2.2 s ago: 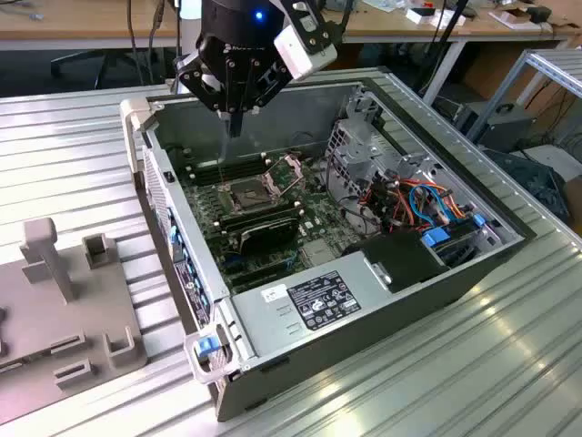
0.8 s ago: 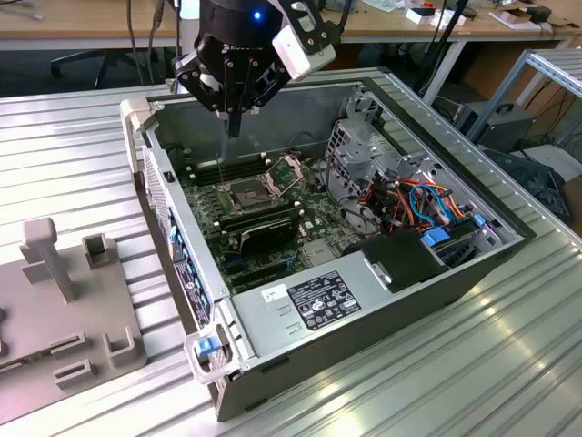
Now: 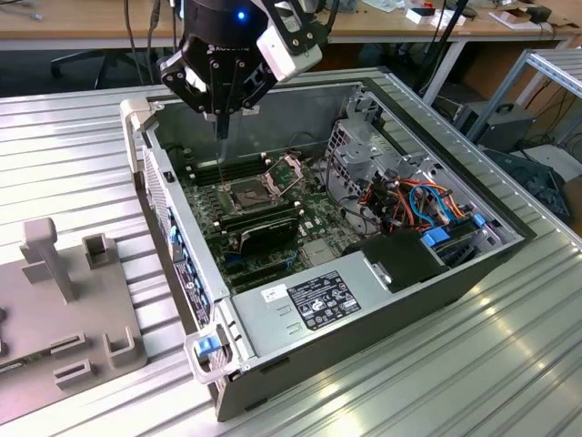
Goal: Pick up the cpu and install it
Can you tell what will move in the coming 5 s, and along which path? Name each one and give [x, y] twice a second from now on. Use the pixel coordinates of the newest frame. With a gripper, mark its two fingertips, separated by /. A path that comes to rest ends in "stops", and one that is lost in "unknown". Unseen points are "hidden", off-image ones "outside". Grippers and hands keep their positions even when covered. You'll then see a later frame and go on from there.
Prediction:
gripper: [220, 136]/[220, 136] [219, 136]/[219, 136] [218, 136]/[218, 136] [217, 136]/[217, 136] [216, 136]/[215, 137] [214, 137]/[213, 137] [213, 137]/[212, 137] [212, 137]/[212, 137] stops

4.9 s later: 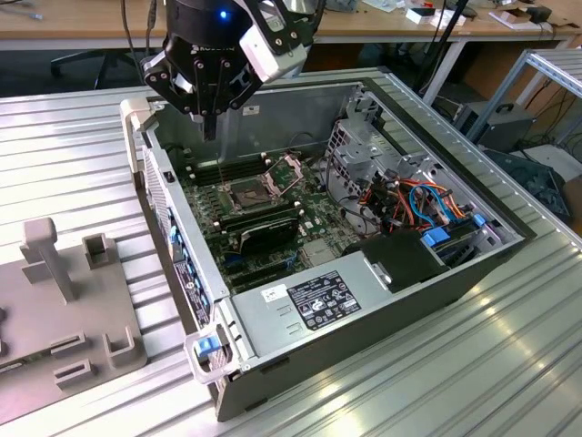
gripper: [208, 137]/[208, 137] [207, 137]/[207, 137] [205, 137]/[205, 138] [205, 137]/[204, 138] [205, 138]/[204, 138] [202, 138]/[201, 138] [196, 139]/[195, 139] [187, 140]/[187, 141] [175, 143]/[174, 143] [170, 143]/[170, 143] [170, 143]/[170, 143]

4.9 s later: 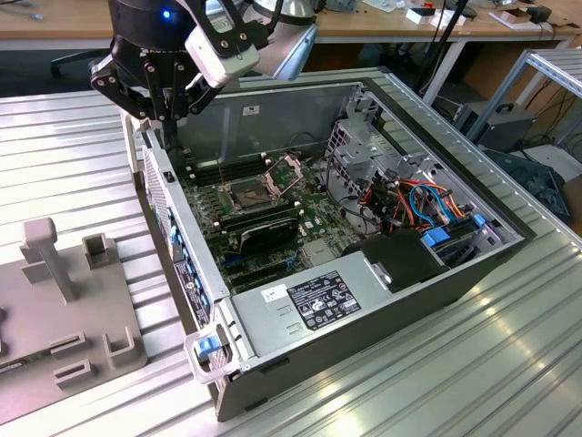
gripper: [170, 143]/[170, 143] [170, 143]/[169, 143] [163, 144]/[163, 144] [157, 145]/[156, 145] [149, 147]/[149, 147] [143, 148]/[143, 148] [134, 149]/[134, 149] [120, 152]/[120, 152] [105, 154]/[104, 154] [90, 157]/[89, 157] [89, 157]/[88, 157]

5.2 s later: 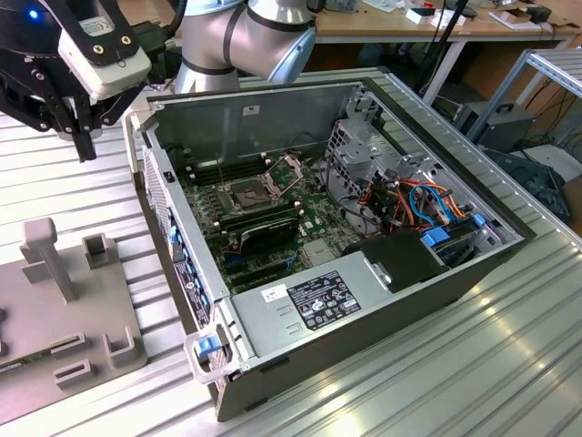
gripper: [89, 157]/[88, 157] [87, 157]/[86, 157] [82, 158]/[81, 158] [73, 160]/[72, 160] [68, 161]/[67, 161] [58, 163]/[57, 163] [46, 165]/[46, 165] [26, 169]/[25, 169] [7, 173]/[6, 173] outside outside

